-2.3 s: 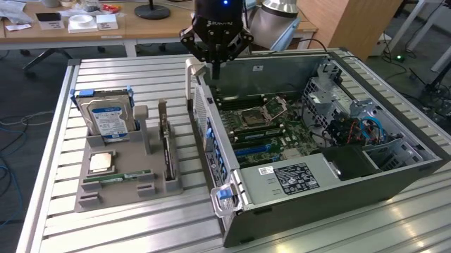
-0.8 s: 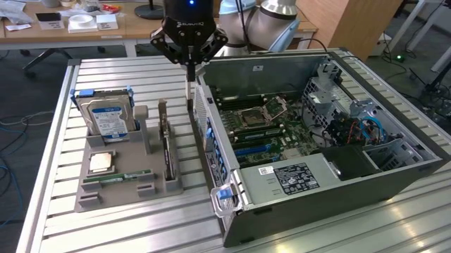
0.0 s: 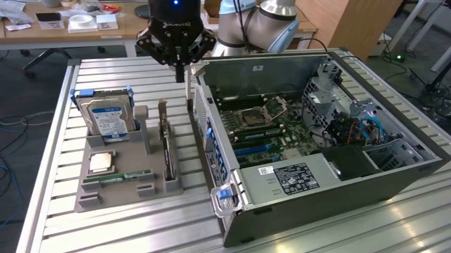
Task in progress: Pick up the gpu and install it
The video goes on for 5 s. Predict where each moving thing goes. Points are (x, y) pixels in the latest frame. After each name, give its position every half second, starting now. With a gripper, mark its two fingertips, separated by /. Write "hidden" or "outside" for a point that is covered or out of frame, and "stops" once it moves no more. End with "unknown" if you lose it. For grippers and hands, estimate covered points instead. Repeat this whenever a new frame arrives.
gripper: (179, 80)/(179, 80) (173, 81)/(173, 81) (169, 81)/(168, 81) (168, 81)/(168, 81) (168, 81)/(167, 81) (167, 82)/(167, 82) (167, 84)/(167, 84) (165, 86)/(165, 86) (165, 88)/(164, 88) (164, 90)/(163, 90) (163, 93)/(163, 93)

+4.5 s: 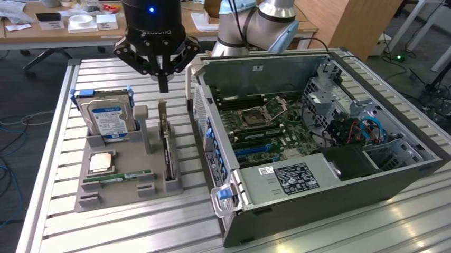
gripper: (164, 90)/(163, 90) (163, 93)/(163, 93) (163, 95)/(163, 95) (162, 97)/(162, 97) (158, 97)/(158, 97) (157, 97)/(157, 97) (157, 97)/(157, 97) (157, 97)/(157, 97) (161, 97)/(153, 98) (165, 97)/(149, 98) (167, 96)/(148, 98)

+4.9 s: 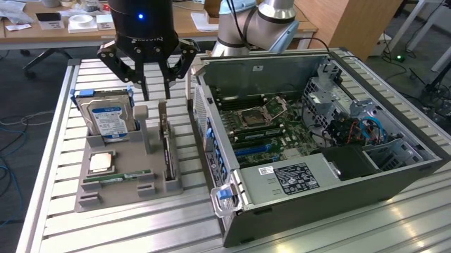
gripper: (167, 96)/(148, 98) (167, 96)/(148, 98) (167, 97)/(148, 98) (167, 99)/(148, 101) (167, 103)/(149, 104) (168, 108)/(150, 110) stops

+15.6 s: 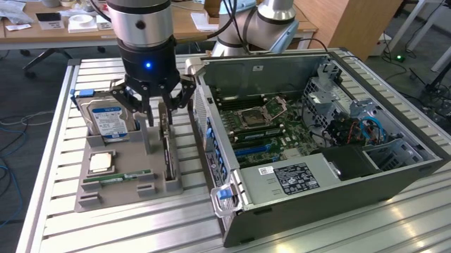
gripper: (169, 122)/(152, 123) (169, 123)/(152, 125) (169, 126)/(153, 127) (170, 127)/(153, 129) (170, 129)/(153, 131) (170, 131)/(154, 133) (170, 133)/(154, 134) (170, 134)/(154, 136) (170, 135)/(154, 137) stops

